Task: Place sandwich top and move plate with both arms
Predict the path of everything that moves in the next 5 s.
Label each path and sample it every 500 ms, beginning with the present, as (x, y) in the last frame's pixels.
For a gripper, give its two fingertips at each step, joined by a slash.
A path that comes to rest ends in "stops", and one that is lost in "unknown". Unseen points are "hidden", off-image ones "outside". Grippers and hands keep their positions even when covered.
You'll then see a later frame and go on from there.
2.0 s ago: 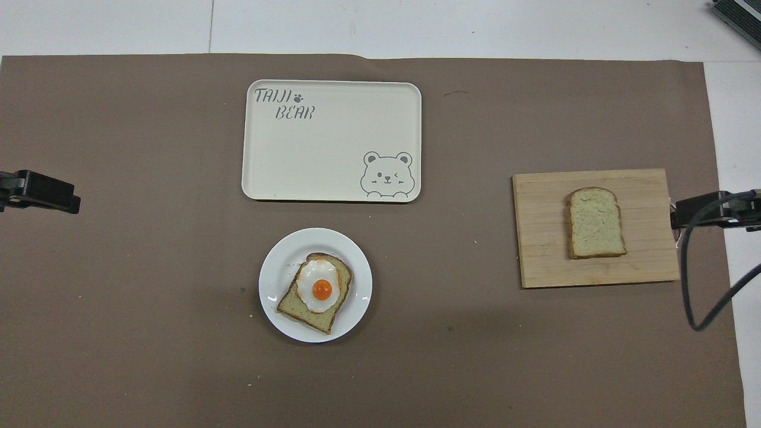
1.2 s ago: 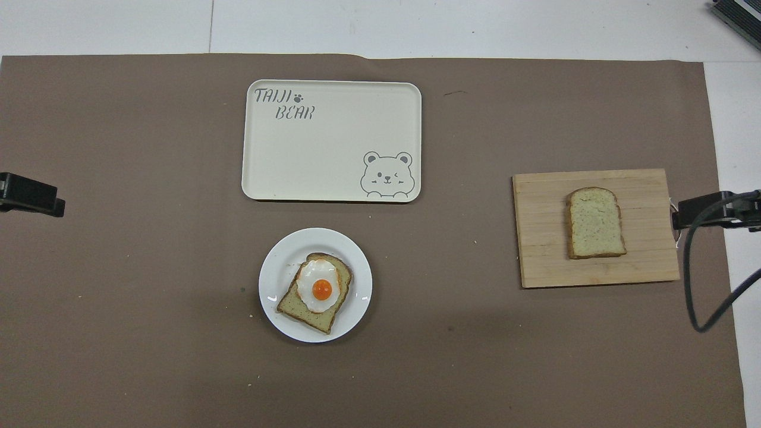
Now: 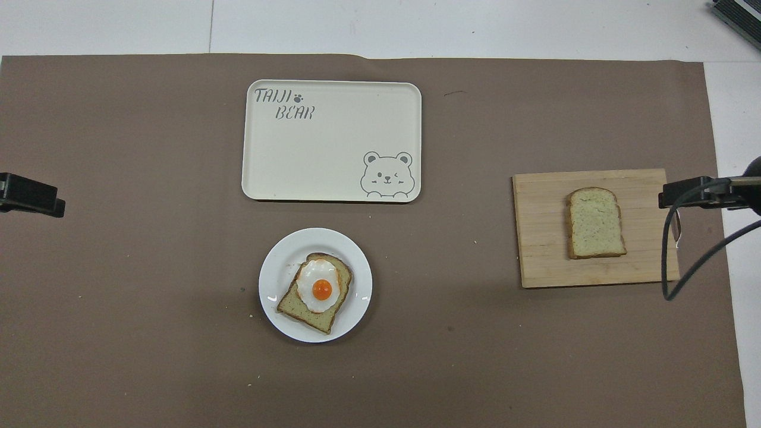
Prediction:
robot's right gripper: (729, 201)/(664, 200) (706, 185)/(649, 187) (672, 185)/(623, 189) (646, 194)/(603, 196) (637, 203)/(600, 205) (629, 210)/(594, 213) (615, 211)/(601, 212) (612, 211)/(608, 211) (611, 210)/(609, 210) stops

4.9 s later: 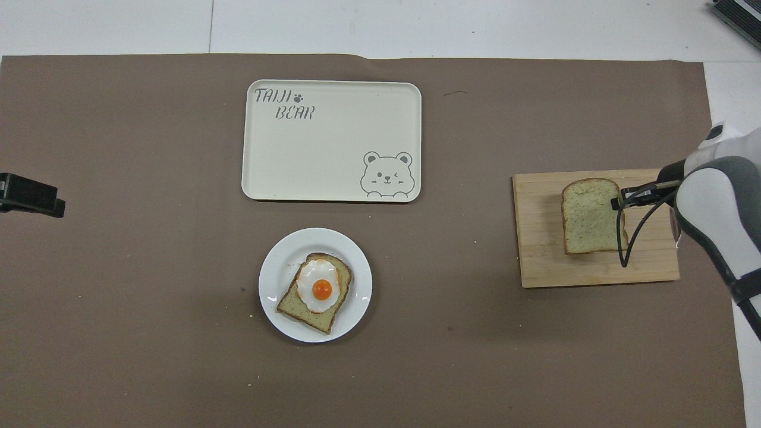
plain bread slice: (593, 216) (559, 226) (496, 239) (442, 251) (382, 267) (331, 279) (315, 297) (315, 300) (312, 294) stops
robot's right gripper: (617, 203)/(614, 203) (582, 214)/(579, 214) (520, 226)/(517, 226) (465, 239)/(463, 238) (408, 254)/(405, 254) (359, 267)/(355, 267) (336, 284)/(332, 284) (334, 283)/(331, 283) (335, 277)/(332, 277) (335, 280)/(330, 280) (380, 253)/(343, 263)

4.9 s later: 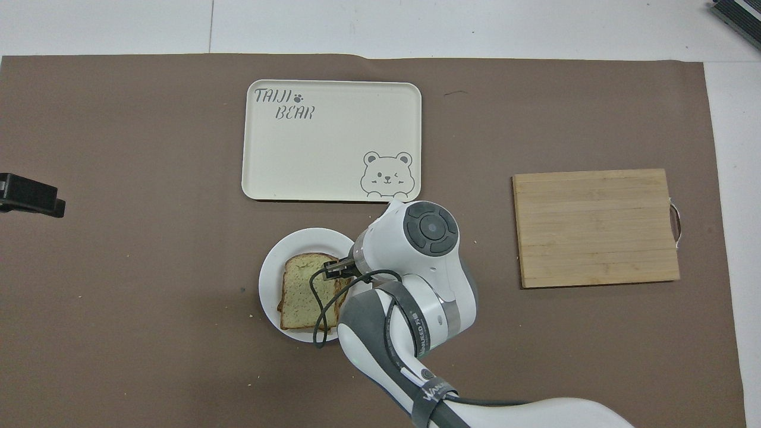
robot's left gripper: (51, 208)/outside (51, 208)/outside (51, 208)/outside (51, 209)/outside (75, 234)/(7, 235) (145, 254)/(93, 257) (170, 256)/(126, 258) (182, 276)/(156, 274) (231, 284)/(214, 282) (267, 284)/(247, 283) (278, 287)/(267, 286)
robot's right gripper: (365, 265)/(334, 272) (450, 213)/(405, 224) (508, 199)/(459, 209) (572, 202)/(516, 208) (623, 194)/(561, 196) (668, 194)/(601, 190) (753, 212)/(680, 199) outside/(722, 216) outside/(693, 212) (743, 219)/(672, 212) (745, 207)/(673, 201)

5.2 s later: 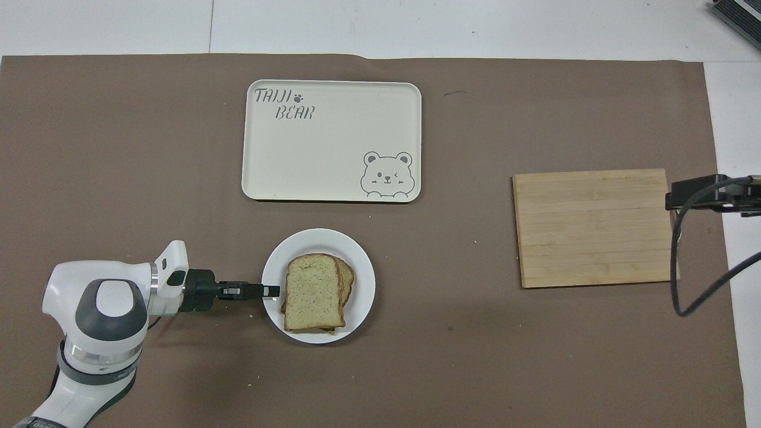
plain bread slice: (314, 292) (317, 291) (305, 257) (314, 210) (320, 162) (314, 140) stops
white round plate: (319, 287) (320, 282) (310, 250) (319, 203) (324, 156) (316, 134) stops
bread slice with fried egg: (320, 292) (321, 289) (311, 257) (319, 210) (325, 163) (317, 142) stops
robot's left gripper: (277, 289)/(270, 289) (272, 286)/(271, 286) (259, 257)/(258, 257) (263, 213)/(262, 213) (275, 162)/(274, 163) (269, 141)/(269, 141) (272, 143)/(270, 145) (254, 130)/(241, 141) (220, 123)/(195, 135) (188, 128)/(151, 137) (149, 122)/(98, 127)

